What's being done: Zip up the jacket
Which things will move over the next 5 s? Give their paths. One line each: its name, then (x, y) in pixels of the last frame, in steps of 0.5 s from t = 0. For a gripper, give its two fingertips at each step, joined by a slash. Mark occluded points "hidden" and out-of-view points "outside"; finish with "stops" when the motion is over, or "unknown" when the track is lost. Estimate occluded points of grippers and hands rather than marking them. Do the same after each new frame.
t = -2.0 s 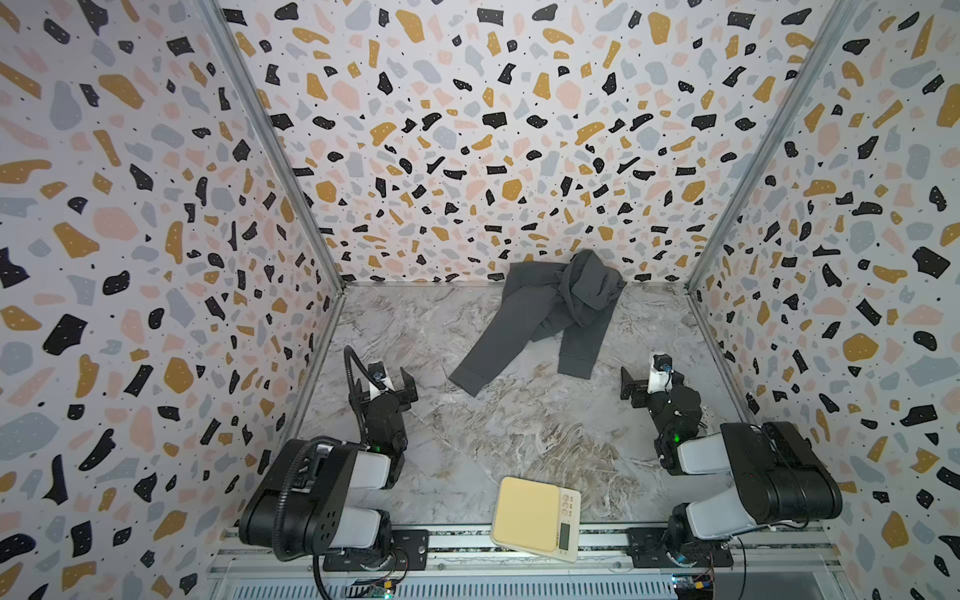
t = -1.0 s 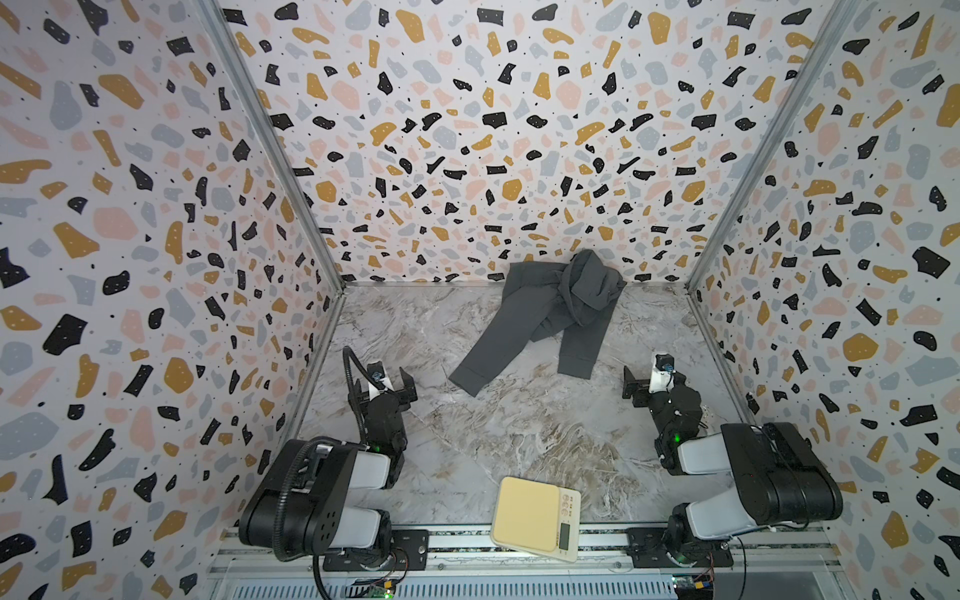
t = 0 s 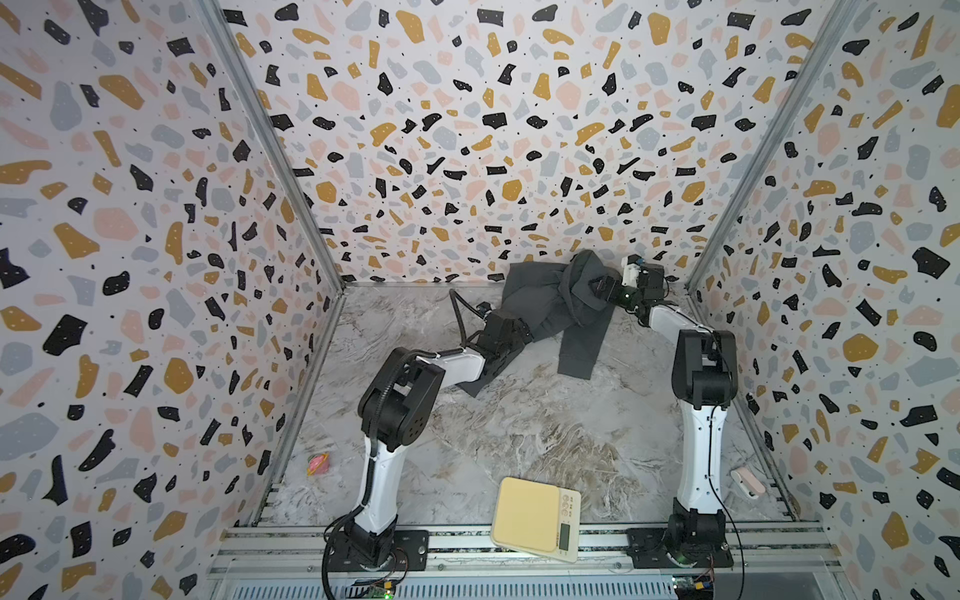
dark grey jacket: (552, 307) (536, 322) (515, 342) (512, 344) (509, 346) (509, 346) (509, 346) (510, 344) (523, 348) stops
left gripper: (518, 319)/(530, 330) (504, 310)/(513, 320) (465, 310)/(475, 328) (488, 309)/(496, 326) (511, 308)/(516, 324) (533, 331)/(533, 352) (546, 334)/(552, 351) (522, 323)/(528, 338) (513, 333)/(516, 350) (477, 331)/(483, 349) (462, 326)/(467, 339)
right gripper: (603, 283)/(605, 292) (601, 314)/(604, 325) (590, 326)/(602, 348) (569, 343)/(580, 362) (547, 360)/(558, 377) (599, 361)/(618, 384) (588, 372)/(605, 394) (596, 349)/(602, 358) (610, 344)/(619, 358) (584, 338)/(593, 356) (540, 341)/(547, 356)

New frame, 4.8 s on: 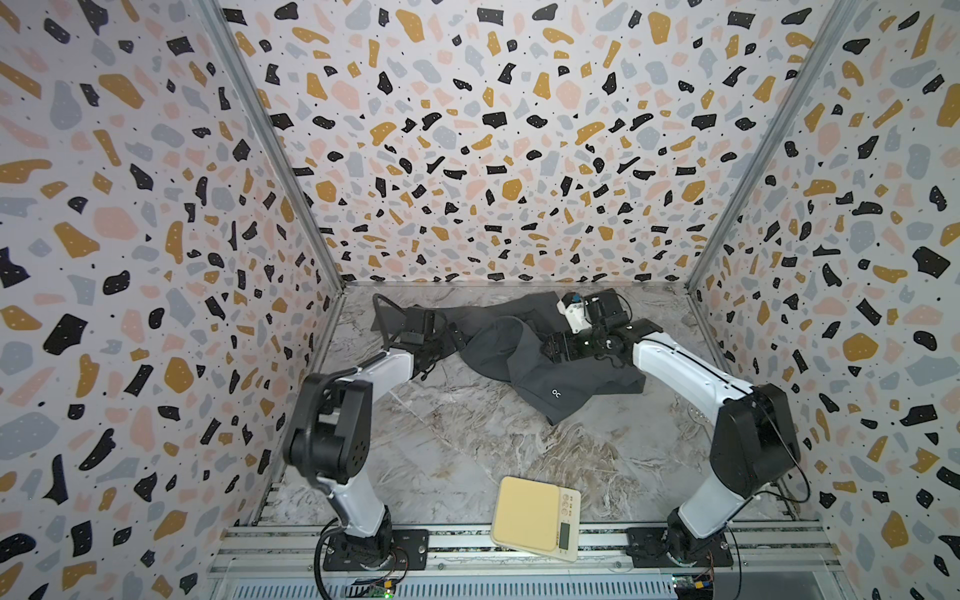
dark grey jacket: (530, 349) (526, 346) (525, 316) (569, 273) (576, 330) (568, 351) (561, 368) (560, 364) stops
left gripper: (456, 328)/(462, 345) (474, 321)/(475, 327) (471, 271)/(473, 277) (417, 220)/(420, 228) (439, 322)/(442, 328) (447, 338)/(450, 348) (462, 356)/(465, 369) (477, 370)/(480, 381) (474, 370)/(478, 382) (478, 349)/(483, 365) (484, 344)/(487, 362)
right gripper: (542, 342)/(550, 360) (535, 339)/(540, 349) (570, 292)/(573, 301) (726, 220)/(726, 231) (619, 229)/(618, 240) (584, 281)/(584, 292) (553, 327)/(556, 339) (553, 309)/(555, 320) (558, 277)/(560, 289) (556, 314)/(560, 330) (521, 352)/(525, 366)

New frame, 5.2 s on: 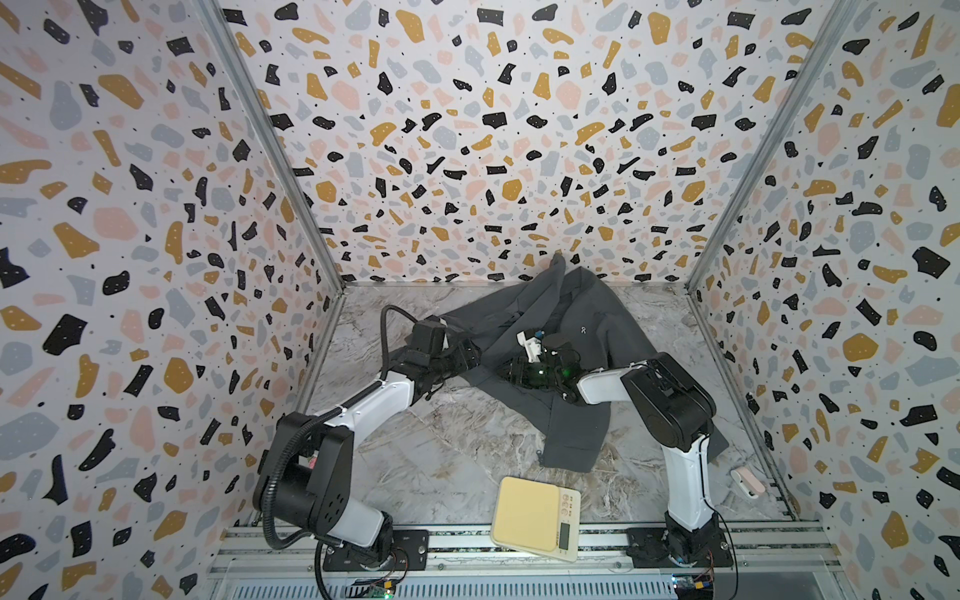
left gripper: (477, 345)/(480, 363) (475, 348)/(478, 366) (471, 348)/(475, 366) (489, 355)/(486, 375) (501, 367)/(491, 389) (505, 385)/(496, 406) (521, 389)/(510, 405) (533, 379)/(523, 392) stops
right gripper: (502, 367)/(510, 379) (494, 363)/(501, 375) (490, 361)/(498, 374) (515, 359)/(520, 368) (522, 377)/(530, 385) (512, 391)/(521, 398) (522, 380)/(527, 387) (547, 370)/(551, 376) stops

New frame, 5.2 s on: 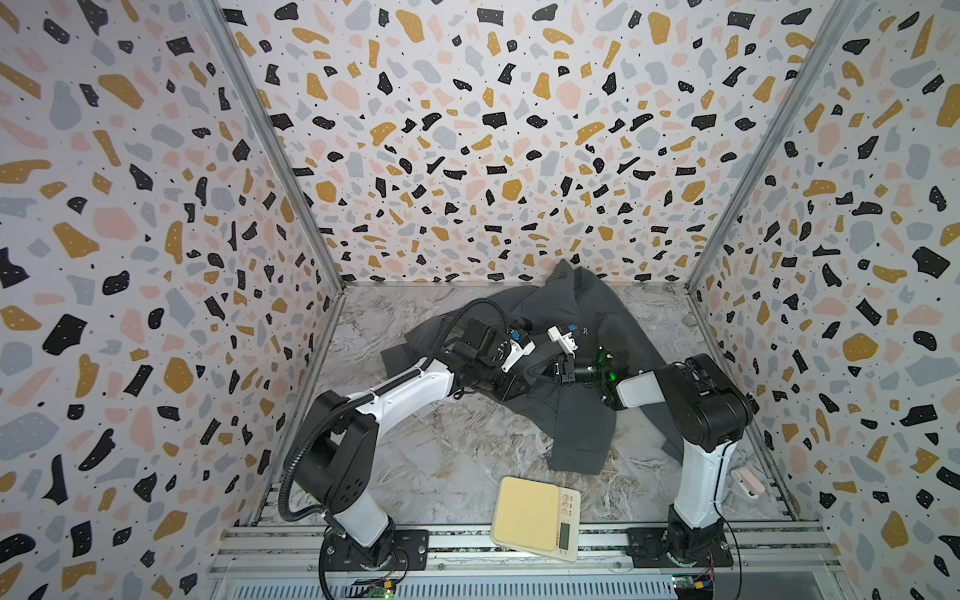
left gripper: (528, 384)/(519, 396) (523, 395)/(515, 406) (518, 403)/(513, 412) (516, 390)/(514, 399) (510, 387)/(511, 393) (506, 395)/(508, 401) (513, 400)/(513, 406) (516, 402)/(515, 408) (517, 405)/(515, 411) (515, 398)/(514, 404) (517, 378)/(518, 384)
right gripper: (540, 369)/(545, 375) (536, 386)/(543, 393) (545, 421)/(554, 429) (555, 422)/(562, 430) (547, 399)/(553, 409) (559, 428)/(566, 441) (559, 435)/(567, 450) (558, 434)/(565, 448) (554, 430)/(561, 442) (550, 418)/(556, 428) (549, 395)/(553, 403)

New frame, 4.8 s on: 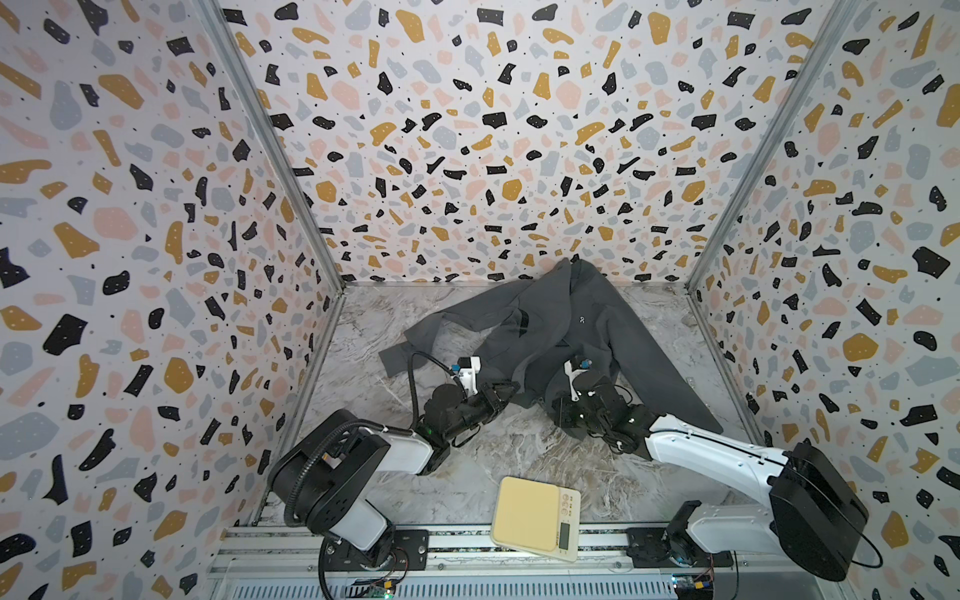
left gripper: (514, 385)/(514, 391) (521, 366)/(523, 372) (523, 365)/(525, 371) (527, 368)/(529, 374) (525, 370)/(527, 376) (527, 372)/(528, 378) (533, 375)/(534, 381) stops
right gripper: (550, 405)/(555, 414) (546, 380)/(551, 386) (545, 374)/(549, 380) (542, 370)/(546, 376) (546, 366)/(549, 372) (548, 372)/(551, 378) (545, 381)/(548, 387) (543, 385)/(546, 391) (543, 388)/(546, 394) (553, 384)/(556, 390) (556, 385)/(559, 391)

